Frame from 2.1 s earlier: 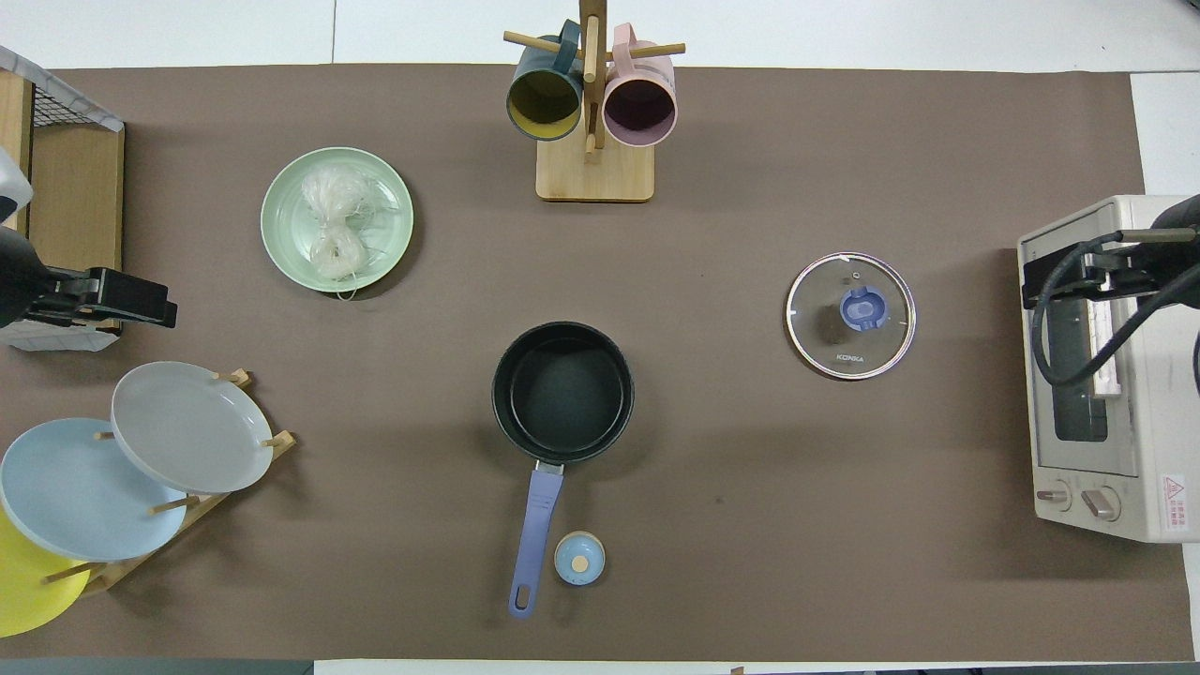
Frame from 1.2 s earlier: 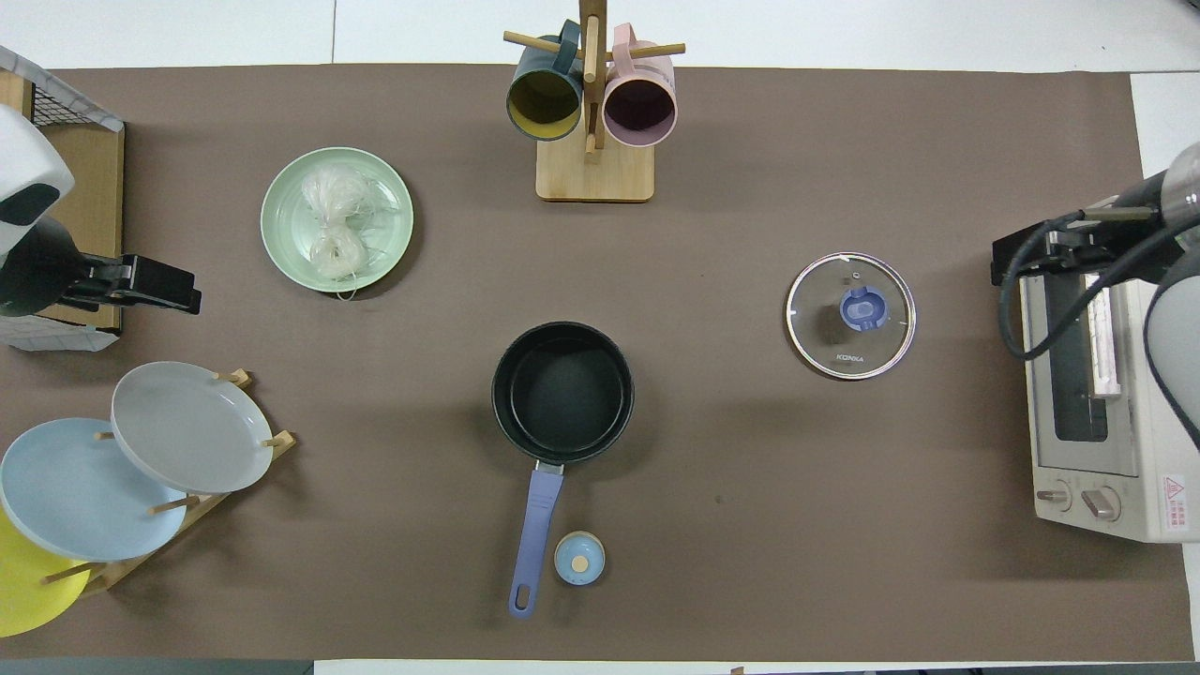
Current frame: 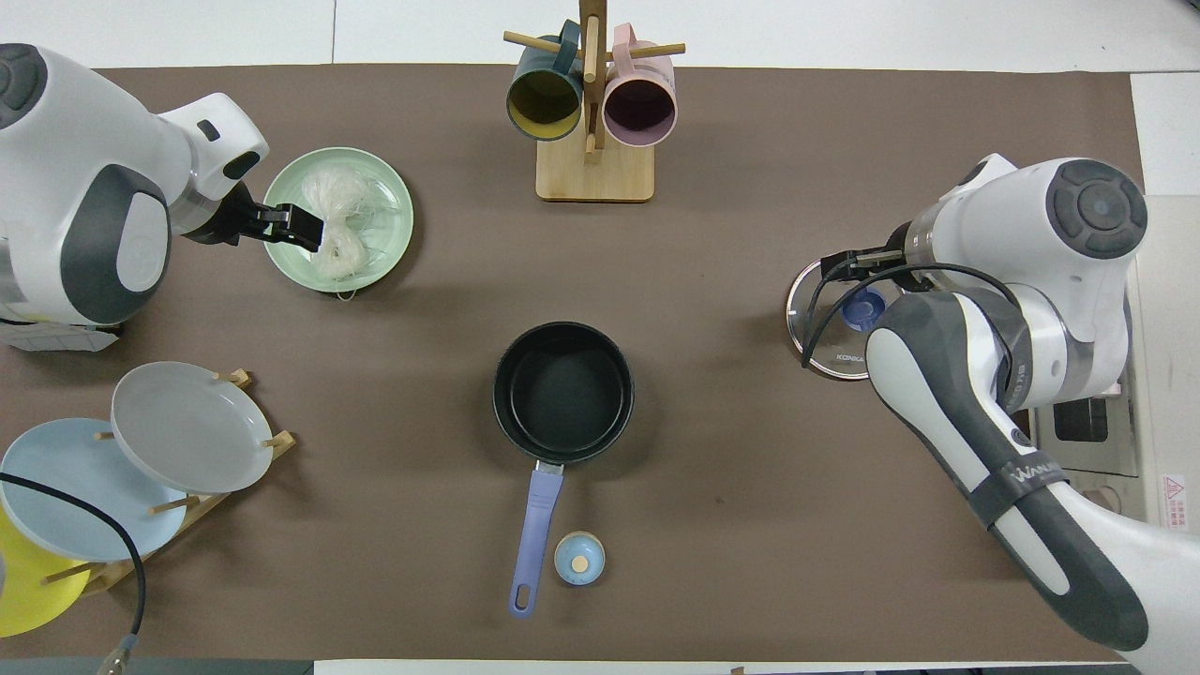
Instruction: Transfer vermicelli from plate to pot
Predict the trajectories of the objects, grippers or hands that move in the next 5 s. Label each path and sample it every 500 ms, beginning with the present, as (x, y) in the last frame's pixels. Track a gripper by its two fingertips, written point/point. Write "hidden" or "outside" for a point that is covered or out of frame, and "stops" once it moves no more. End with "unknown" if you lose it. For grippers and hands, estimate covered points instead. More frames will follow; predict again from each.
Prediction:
white vermicelli bundle: (336, 221) (336, 221) (336, 221) (318, 201) (347, 271) (456, 354) (560, 417) (565, 411) (560, 400) stops
glass lid with blue knob: (849, 315) (849, 315) (849, 315) (849, 315) (848, 317) (850, 317) (872, 304) (908, 309) (883, 316) (851, 320) (758, 334)
robot's left gripper: (316, 237)/(243, 231) (356, 238)/(291, 228) (354, 230)/(313, 222) (321, 203)/(303, 200) (347, 270)/(325, 268) (507, 376)/(485, 374) (570, 418)/(550, 416) (572, 410)/(554, 409) (565, 396)/(544, 395) (502, 331)/(421, 333) (302, 298)/(209, 295)
robot's right gripper: (899, 272)/(829, 278) (883, 288)/(818, 294) (885, 292)/(822, 302) (882, 297)/(827, 308) (875, 301)/(832, 309) (883, 295)/(838, 304) (912, 278)/(862, 289) (950, 283)/(894, 295) (922, 290)/(866, 302) (894, 297)/(837, 306) (745, 334)/(687, 333)

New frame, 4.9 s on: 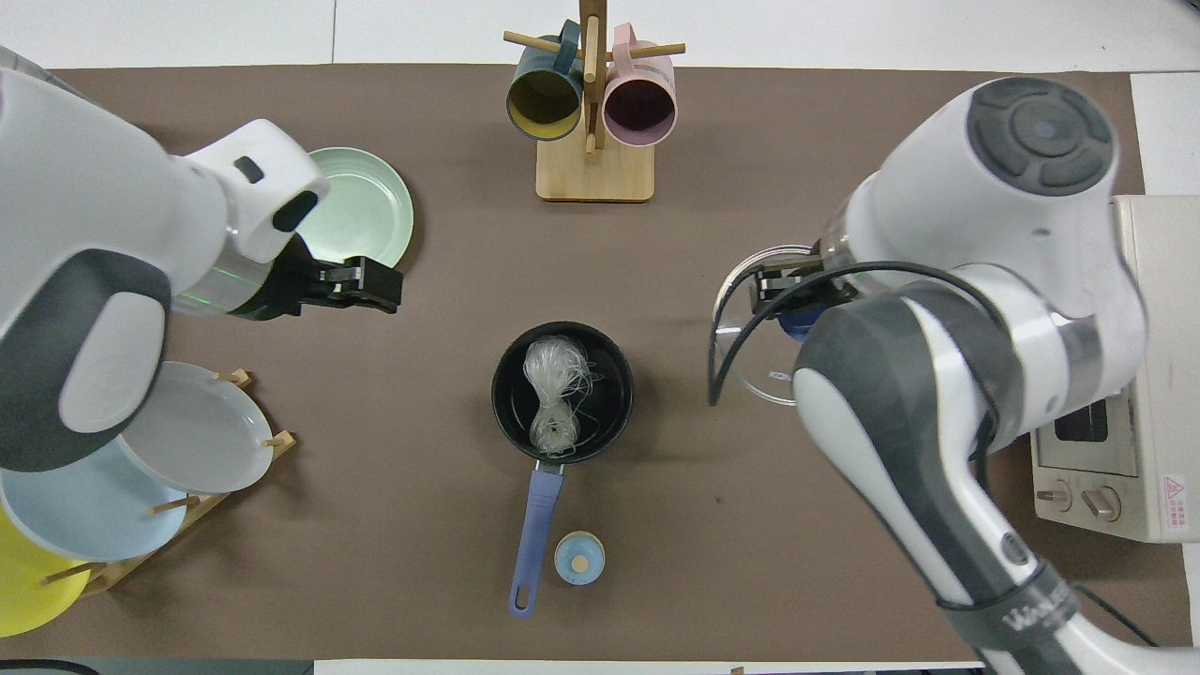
glass lid with blue knob: (793, 324) (593, 381) hidden hidden hidden hidden (563, 390) stops
robot's left gripper: (334, 298)/(243, 297) (211, 295)/(117, 288) (156, 303)/(52, 296) (133, 306)/(23, 298) (144, 307)/(36, 301) (126, 302)/(19, 301) stops
robot's right gripper: (780, 321)/(722, 322) (627, 365)/(571, 360) (601, 374)/(549, 371) (589, 379)/(538, 378) (590, 381)/(539, 380) (589, 381)/(534, 380) (655, 334)/(577, 332) (913, 248)/(818, 250) (1083, 272)/(976, 279) (1095, 325)/(996, 334) (1114, 296)/(1014, 303)

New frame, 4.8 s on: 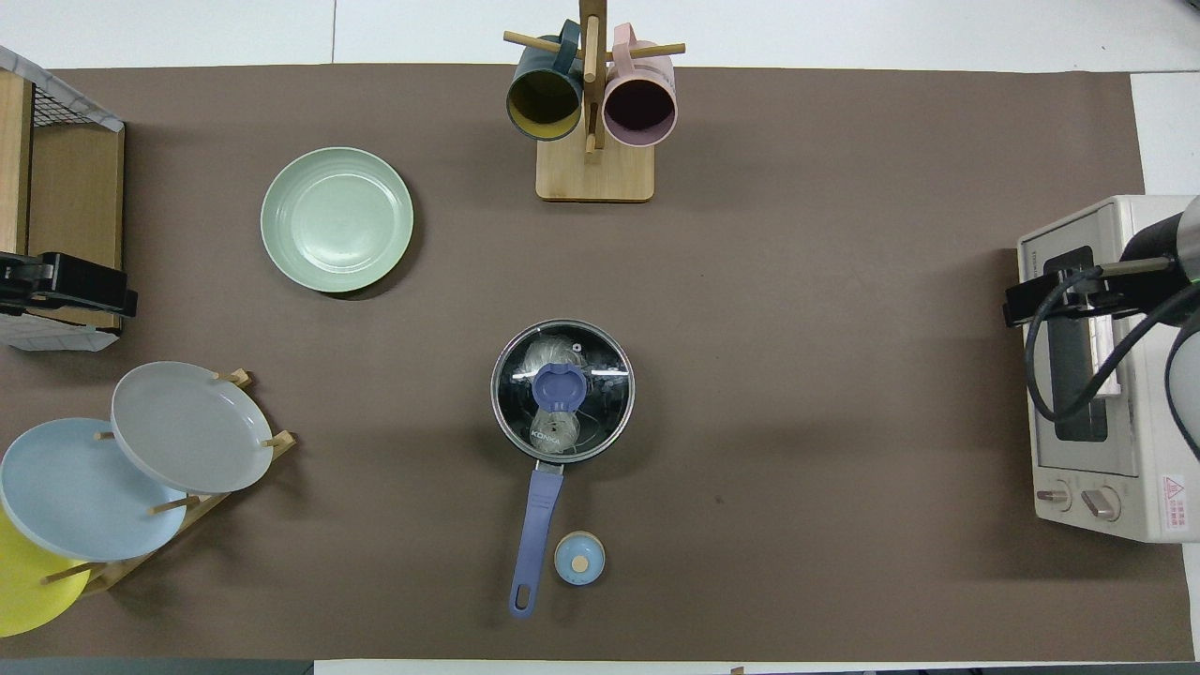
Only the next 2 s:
robot's right gripper: (1110, 308)/(1011, 316) (1118, 294)/(1018, 301) (1136, 293)/(1035, 297) (1153, 293)/(1051, 295) (1162, 288)/(1059, 290)

